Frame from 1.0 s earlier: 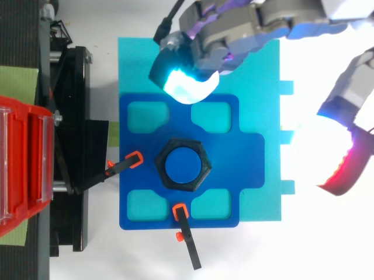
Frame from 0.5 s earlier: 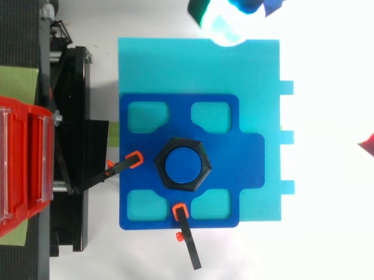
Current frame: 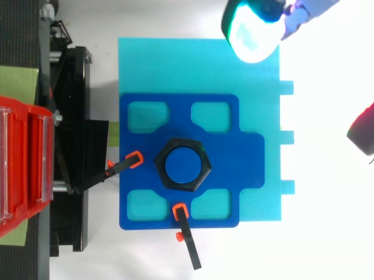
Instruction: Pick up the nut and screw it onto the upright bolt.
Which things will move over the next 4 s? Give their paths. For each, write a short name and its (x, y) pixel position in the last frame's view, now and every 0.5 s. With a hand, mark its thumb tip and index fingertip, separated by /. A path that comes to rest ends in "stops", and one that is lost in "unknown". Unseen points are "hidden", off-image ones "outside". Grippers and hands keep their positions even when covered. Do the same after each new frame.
robot hand with glowing fingertips: (346, 106)/(252, 47) (359, 143)/(307, 70) (371, 179)/(361, 93) (373, 159)/(336, 76) (373, 148)/(330, 55) (373, 147)/(331, 50) (373, 147)/(332, 51) (373, 148)/(333, 53) (373, 148)/(334, 54)

